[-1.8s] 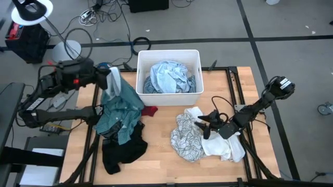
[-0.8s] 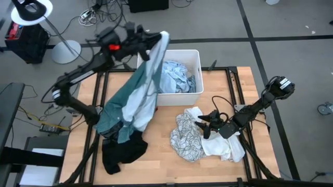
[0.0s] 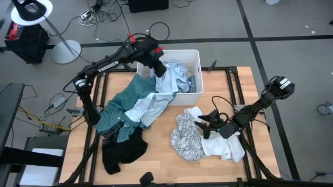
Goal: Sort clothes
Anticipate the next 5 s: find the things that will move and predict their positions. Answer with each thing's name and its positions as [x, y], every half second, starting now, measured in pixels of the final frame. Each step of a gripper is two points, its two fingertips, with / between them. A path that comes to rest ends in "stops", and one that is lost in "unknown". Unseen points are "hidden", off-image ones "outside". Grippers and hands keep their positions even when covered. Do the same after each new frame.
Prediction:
light blue shirt: [155, 99] [155, 99] [155, 99] [155, 99] [155, 99] [155, 99] [155, 99] [155, 99] [156, 100] [157, 97] [161, 90]
teal shirt: [125, 108] [125, 108] [125, 108] [125, 108] [125, 108] [125, 108] [125, 108] [125, 108] [126, 108] [129, 106] [139, 96]
robot's left gripper: [164, 67]/[164, 67] [162, 68]/[165, 71] [154, 66]/[157, 70] [143, 68]/[145, 72] [126, 81]/[129, 85] [129, 88]/[132, 92] [127, 90]/[130, 93] [127, 97]/[129, 100] [136, 103]/[136, 103] [140, 89]/[140, 89] [145, 70]/[145, 70]

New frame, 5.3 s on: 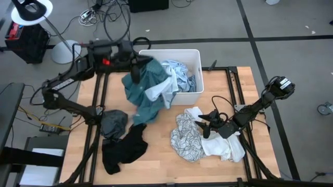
light blue shirt: [163, 87] [168, 73] [174, 60] [177, 54] [177, 73] [178, 82] [179, 84] stops
teal shirt: [146, 88] [151, 76] [157, 64] [162, 59] [168, 71] [169, 75] stops
robot's left gripper: [152, 56]/[152, 56] [167, 22]/[167, 22] outside outside [167, 49]/[167, 49] [169, 68]/[169, 68] [170, 82]/[170, 82] [175, 77]/[177, 80] [177, 70]/[179, 74] [159, 70]/[162, 74] [148, 76]/[151, 82]

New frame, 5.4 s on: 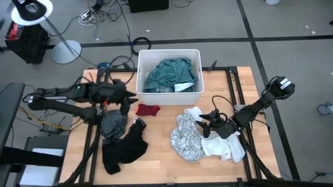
black garment: [126, 147] [126, 147] [126, 147] [126, 147] [126, 147] [129, 145] [136, 134] [142, 114] [150, 91] [157, 68] [163, 61]
black garment with waistband: [121, 149] [121, 149] [121, 149] [121, 149] [121, 149] [123, 148] [130, 142] [135, 137] stops
robot's left gripper: [137, 95]/[139, 99] [128, 113]/[130, 117] [127, 128]/[130, 132] [132, 136]/[135, 140] [132, 137]/[135, 140] [135, 136]/[135, 136] [143, 130]/[143, 130] [141, 108]/[141, 108] [145, 81]/[145, 81] [150, 56]/[150, 56] [160, 50]/[161, 51]

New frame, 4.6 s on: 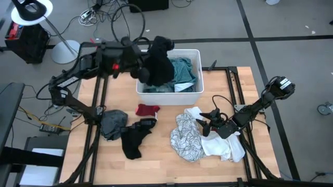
black garment: [159, 63] [161, 64] [151, 73] stops
robot's left gripper: [152, 54]/[152, 54] [160, 51]/[161, 53] [155, 54]/[157, 58] [145, 66]/[146, 69] [134, 82]/[136, 85] [137, 98]/[138, 102] [141, 101]/[142, 104] [139, 110]/[141, 112] [138, 117]/[140, 120] [140, 124]/[142, 126] [139, 127]/[139, 127]

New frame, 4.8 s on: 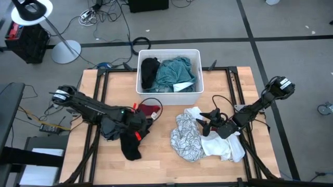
black garment with waistband: [134, 138] [135, 138] [141, 134] [155, 114] [161, 92] [159, 82] [157, 71] [159, 81] [158, 81] [162, 81] [163, 81]
robot's left gripper: [139, 126]/[140, 128] [143, 126]/[143, 126] [150, 118]/[150, 118] [155, 94]/[155, 94] [154, 55]/[154, 55] [145, 25]/[145, 25] [153, 41]/[153, 41] [163, 69]/[163, 69] [166, 79]/[166, 79] [170, 84]/[171, 86] [173, 77]/[175, 81]

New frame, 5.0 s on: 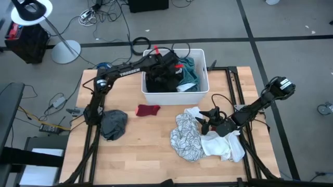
grey garment: [113, 125] [113, 125] [113, 125] [113, 125] [113, 125] [114, 125] [119, 126] [140, 127] [146, 116] [157, 96] [166, 75]
robot's left gripper: [173, 77]/[175, 81] [169, 70]/[171, 75] [140, 87]/[142, 90] [118, 107]/[120, 110] [116, 117]/[118, 120] [117, 122]/[119, 124] [124, 126]/[124, 126] [137, 121]/[137, 121] [144, 107]/[144, 107] [158, 79]/[158, 79] [169, 53]/[169, 53]

